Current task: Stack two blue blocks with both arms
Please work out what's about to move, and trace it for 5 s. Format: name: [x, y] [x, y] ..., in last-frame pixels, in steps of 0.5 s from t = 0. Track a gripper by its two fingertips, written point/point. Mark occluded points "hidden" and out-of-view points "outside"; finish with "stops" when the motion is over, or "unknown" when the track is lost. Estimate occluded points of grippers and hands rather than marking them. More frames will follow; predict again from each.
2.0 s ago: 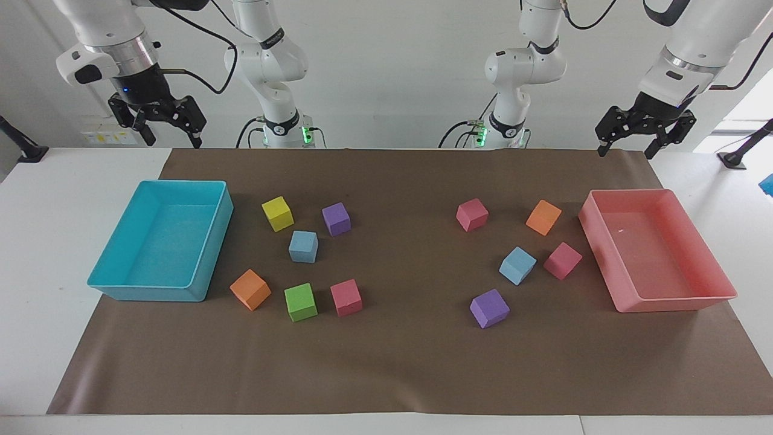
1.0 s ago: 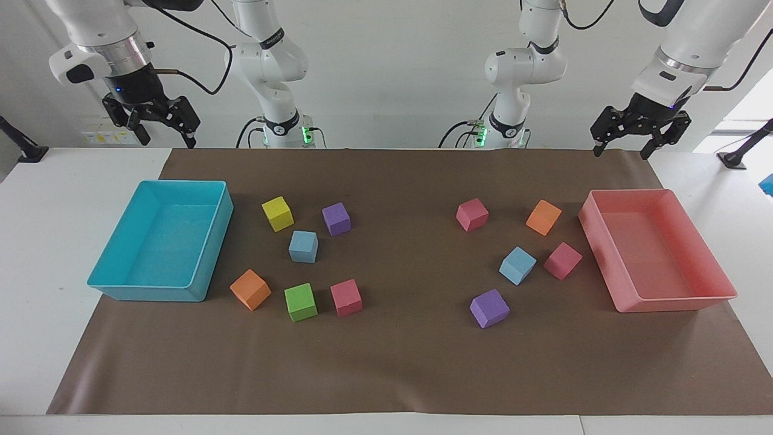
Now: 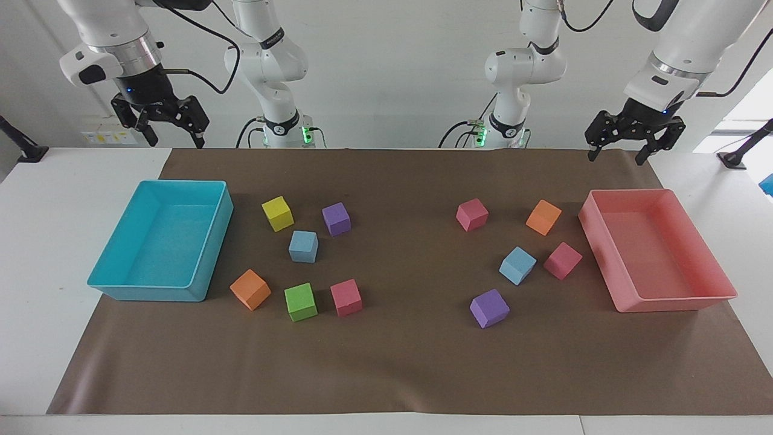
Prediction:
robot's left gripper: [595, 158]/[640, 161] [592, 162]/[637, 166] [591, 162]/[636, 165] [593, 161]/[637, 165] [592, 161]/[636, 165] [590, 160]/[635, 164] [589, 159]/[634, 163] [590, 160]/[634, 163] [593, 173]/[638, 177] [584, 196]/[628, 201] [574, 195]/[619, 201]
robot's right gripper: [156, 143]/[199, 146] [156, 143]/[199, 146] [156, 143]/[199, 146] [156, 143]/[199, 146] [156, 143]/[199, 146] [155, 143]/[198, 145] [155, 143]/[198, 145] [162, 144]/[205, 147] [237, 193]/[276, 196] [267, 218]/[302, 222] [275, 223]/[308, 227]

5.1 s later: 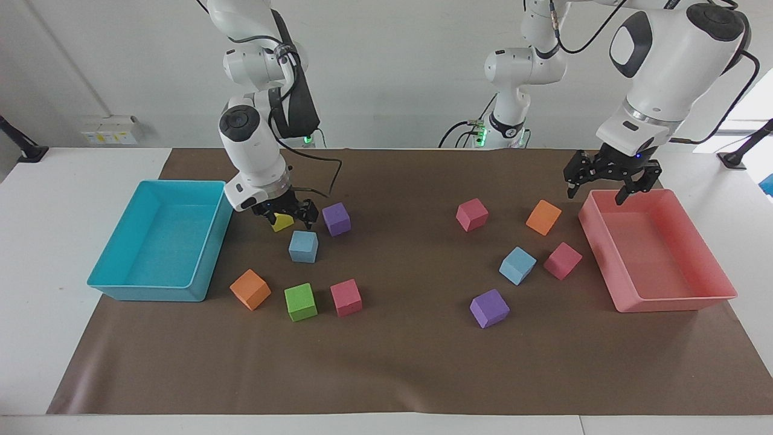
light blue block: [303, 247] [303, 247] [303, 247] [302, 247] [301, 247] [298, 247] [298, 236] [324, 225] [373, 232] [404, 240] [409, 240]
robot's left gripper: [574, 195]/[619, 201] [560, 192]/[604, 199] [560, 192]/[604, 199] [562, 192]/[606, 199] [565, 192]/[609, 198] [570, 192]/[613, 198] [573, 196]/[615, 201] [574, 201]/[616, 205] [572, 203]/[613, 207] [539, 229]/[578, 231] [514, 261]/[546, 255]
robot's right gripper: [275, 223]/[308, 227] [278, 237]/[310, 238] [286, 241]/[318, 242] [287, 243]/[318, 243] [287, 243]/[317, 244] [292, 245]/[311, 246] [285, 228]/[305, 228] [308, 224]/[329, 222] [369, 228]/[389, 228] [399, 237]/[418, 237] [398, 237]/[416, 236]

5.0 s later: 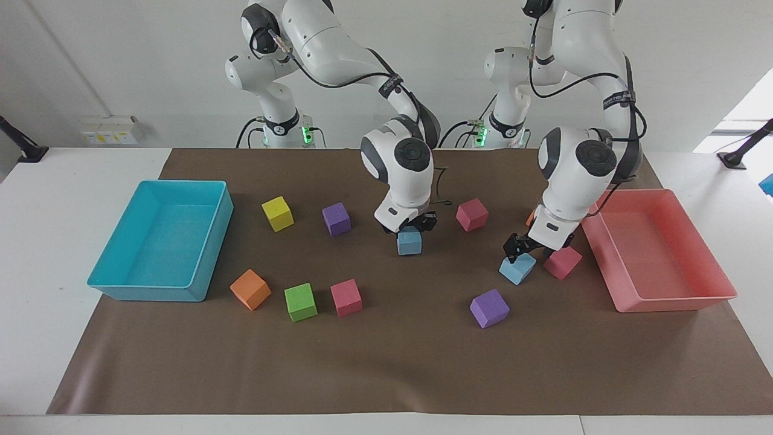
light blue block: [517, 266] [517, 266] [516, 267] [516, 267] [518, 267] [520, 270] [465, 252] [419, 231] [406, 222] stops
robot's left gripper: [514, 261]/[546, 255] [507, 265]/[537, 255] [502, 264]/[530, 254] [502, 263]/[529, 252] [507, 263]/[525, 256] [509, 266]/[527, 260] [454, 244]/[473, 243] [408, 222]/[428, 224] [395, 212]/[414, 215] stops
robot's right gripper: [398, 237]/[416, 236] [397, 239]/[415, 238] [396, 239]/[415, 238] [390, 235]/[422, 234] [372, 226]/[408, 225] [341, 233]/[376, 223] [341, 241]/[363, 229] [357, 238]/[358, 238] [366, 243]/[366, 243] [374, 244]/[374, 244] [375, 245]/[375, 244]

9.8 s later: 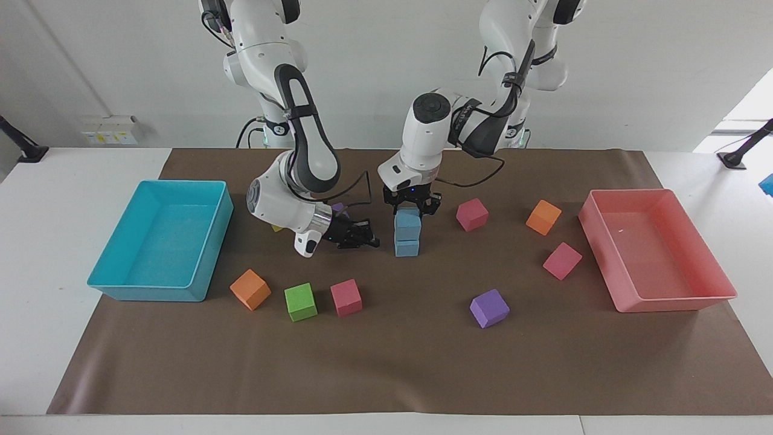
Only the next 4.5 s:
robot's left gripper: [397, 214]/[419, 219] [393, 211]/[424, 219] [393, 211]/[425, 219] [423, 195]/[458, 201] [475, 194]/[512, 198] [520, 179]/[559, 186] [565, 168]/[609, 173] [564, 173]/[607, 178] [579, 173]/[622, 177] [585, 171]/[628, 174]
robot's right gripper: [377, 244]/[377, 244] [377, 244]/[377, 244] [378, 246]/[378, 246] [377, 247]/[377, 247] [347, 247]/[360, 241] [283, 237]/[317, 230] [224, 217]/[262, 215] [178, 162]/[219, 163] [161, 130]/[204, 132] [161, 130]/[205, 132]

